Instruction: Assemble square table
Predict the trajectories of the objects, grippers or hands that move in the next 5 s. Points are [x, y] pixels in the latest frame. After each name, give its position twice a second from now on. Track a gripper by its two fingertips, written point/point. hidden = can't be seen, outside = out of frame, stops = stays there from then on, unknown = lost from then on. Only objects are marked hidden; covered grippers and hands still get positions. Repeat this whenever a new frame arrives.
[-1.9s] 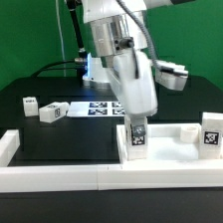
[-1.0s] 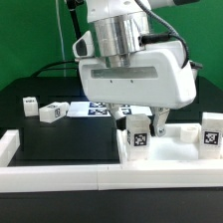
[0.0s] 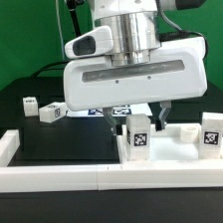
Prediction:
gripper: [122, 134]/[156, 130] [128, 133]/[146, 132] [134, 130]/[142, 134] [137, 130]/[138, 135] [138, 129]/[133, 135] [141, 126]/[130, 140] [164, 100]/[158, 110] [175, 99]/[171, 110] [157, 100]/[156, 107] [156, 101]/[156, 108] [149, 113]/[150, 120]

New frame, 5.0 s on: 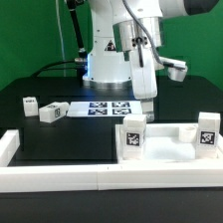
white square tabletop: [166, 147] [166, 147] [165, 147] [164, 147] [164, 148] [163, 147] [160, 144] [156, 142] [146, 140] [143, 137] [142, 135]
white tagged table leg: [134, 139] [134, 139] [132, 140] [131, 140] [132, 140] [133, 140] [133, 139] [136, 138] [150, 135] [171, 131] [177, 124]
white tagged table leg: [208, 138] [208, 138] [206, 138] [205, 138] [206, 138] [205, 137] [203, 134] [199, 129] [192, 120] [185, 111] [168, 106]
gripper: [149, 113]/[150, 120] [154, 118]/[160, 129] [150, 122]/[156, 133] [147, 125]/[153, 139] [149, 130]/[151, 135] [150, 132]/[151, 133] [150, 132]/[150, 133] [129, 126]/[130, 127] [117, 127]/[119, 128] [104, 132]/[107, 133] [99, 137]/[102, 137]

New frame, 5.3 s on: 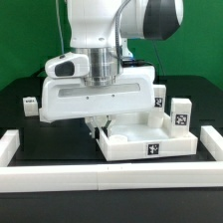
white square tabletop: [141, 133] [127, 132] [118, 135] [134, 139] [155, 142] [165, 143] [167, 145] stops
white tagged table leg: [180, 120] [168, 112] [155, 108] [164, 109] [180, 111] [187, 112] [189, 113] stops
white tagged table leg: [157, 103] [128, 102] [101, 104] [107, 108] [121, 110] [128, 112] [129, 113] stops
gripper: [98, 138]/[101, 137] [102, 144]/[105, 143] [106, 148]/[108, 147] [114, 150]/[114, 149] [161, 158]/[160, 157] [172, 159]/[172, 158] [180, 158]/[179, 157] [180, 163]/[174, 155] [179, 165]/[172, 154] [155, 130]/[152, 123] [109, 74]/[123, 74]

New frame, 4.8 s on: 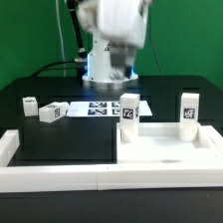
gripper: [116, 76]/[123, 75] [103, 75]/[126, 75] [37, 78]/[75, 76] [36, 80]/[77, 79] [33, 95]/[67, 95] [35, 96]/[68, 97] [31, 97]/[56, 97] [33, 98]/[57, 99] [29, 106]/[53, 108] [38, 111]/[62, 113] [41, 112]/[60, 114]

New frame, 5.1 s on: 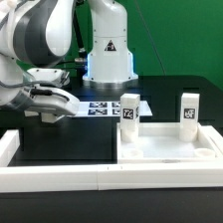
white tagged table leg: [56, 112] [53, 105] [48, 89] [49, 87] [61, 72] [89, 55] [132, 46] [162, 55] [194, 91] [199, 102] [210, 118]
gripper: [44, 112]/[57, 113] [45, 112]/[56, 113] [37, 92]/[49, 92] [38, 87]/[50, 87] [58, 56]/[73, 55] [62, 54]/[78, 53] [132, 34]/[151, 32] [152, 42]/[172, 38] [185, 84]/[205, 84] [190, 88]/[210, 87] [202, 103]/[221, 103]

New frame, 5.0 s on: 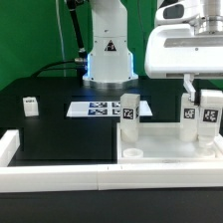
white tagged table leg: [210, 118] [206, 123] [210, 127] [211, 129] [202, 131] stops
gripper: [202, 103]/[221, 103] [198, 108]/[218, 109] [202, 111]/[221, 112] [202, 114]/[221, 115] [191, 114]/outside [190, 114]/outside [186, 113]/outside [173, 102]/[219, 104] [168, 98]/[214, 101] [179, 110]/outside [185, 117]/outside

